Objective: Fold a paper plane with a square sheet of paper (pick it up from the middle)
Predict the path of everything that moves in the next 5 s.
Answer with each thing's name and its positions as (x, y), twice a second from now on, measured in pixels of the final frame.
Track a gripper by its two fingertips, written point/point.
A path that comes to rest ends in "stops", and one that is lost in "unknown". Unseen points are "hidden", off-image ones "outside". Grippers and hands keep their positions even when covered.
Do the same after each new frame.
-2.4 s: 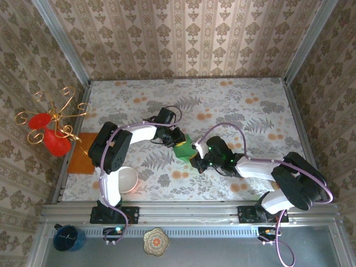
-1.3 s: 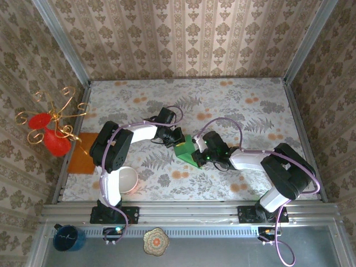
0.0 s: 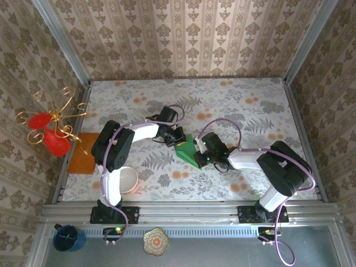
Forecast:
robot's left gripper: (184, 142)/(185, 142) (183, 141)/(185, 140) (183, 145)/(185, 145) (186, 150)/(187, 150) (185, 154)/(186, 154) (184, 155)/(185, 155) (184, 155)/(184, 155) (184, 155)/(184, 155) (183, 152)/(183, 152) stops
robot's right gripper: (196, 156)/(196, 156) (195, 155)/(195, 155) (194, 155)/(195, 155) (194, 155)/(195, 155) (194, 155)/(195, 155) (194, 155)/(195, 154) (194, 154)/(194, 154) (196, 147)/(203, 146) (196, 150)/(200, 151) (188, 156)/(189, 156) (190, 159)/(191, 158)

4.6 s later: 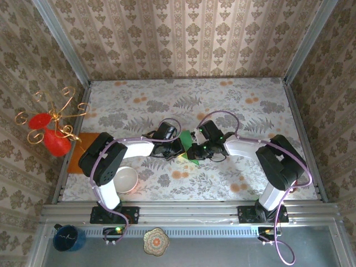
robot's right gripper: (188, 156)/(189, 156) (190, 159)/(191, 159) (192, 159)/(193, 159) (192, 159)/(193, 159) (192, 160)/(193, 160) (192, 160)/(193, 160) (196, 163)/(197, 163) (198, 163)/(199, 163) (193, 159)/(194, 159) (204, 165)/(205, 166) (198, 154)/(199, 154)

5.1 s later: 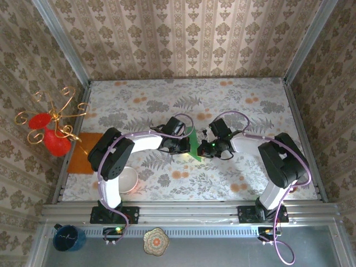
robot's left gripper: (189, 150)/(189, 150) (191, 151)/(191, 151) (192, 153)/(192, 152) (185, 147)/(185, 147) (172, 139)/(172, 139) (174, 144)/(178, 142) (178, 147)/(182, 145) (179, 147)/(183, 144) (182, 144)/(185, 141) (183, 141)/(185, 139) (184, 141)/(185, 141)
robot's right gripper: (198, 154)/(199, 154) (198, 155)/(198, 155) (198, 156)/(198, 156) (199, 155)/(199, 155) (198, 154)/(198, 154) (194, 146)/(197, 147) stops

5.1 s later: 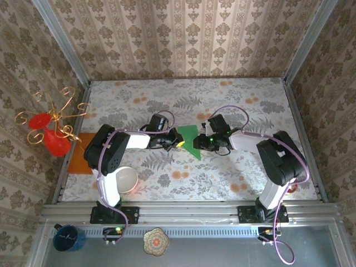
green folded paper: (189, 141) (187, 138) (185, 136) (185, 136) (184, 137) (181, 140) (177, 143) stops
robot's left gripper: (184, 141)/(184, 141) (183, 138)/(183, 137) (183, 137)/(183, 137) (183, 137)/(183, 137) (183, 137)/(184, 137) (173, 137)/(177, 133) (157, 140)/(161, 135) (169, 147)/(173, 143) (177, 148)/(182, 145) stops
robot's right gripper: (195, 145)/(200, 146) (193, 150)/(200, 148) (190, 152)/(197, 149) (192, 151)/(197, 149) (193, 151)/(197, 149) (193, 152)/(193, 152) (189, 156)/(190, 155) stops

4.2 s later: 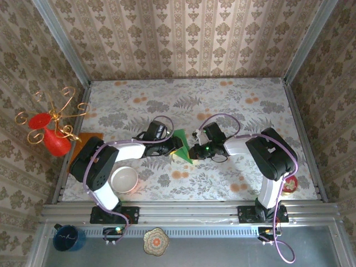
robot's left gripper: (177, 149)/(182, 145) (177, 148)/(183, 145) (177, 149)/(183, 145) (176, 149)/(183, 146) (176, 150)/(184, 147) (176, 151)/(184, 148) (176, 152)/(184, 148) (176, 152)/(184, 148) (176, 152)/(184, 148) (176, 149)/(184, 146) (174, 135)/(180, 132)

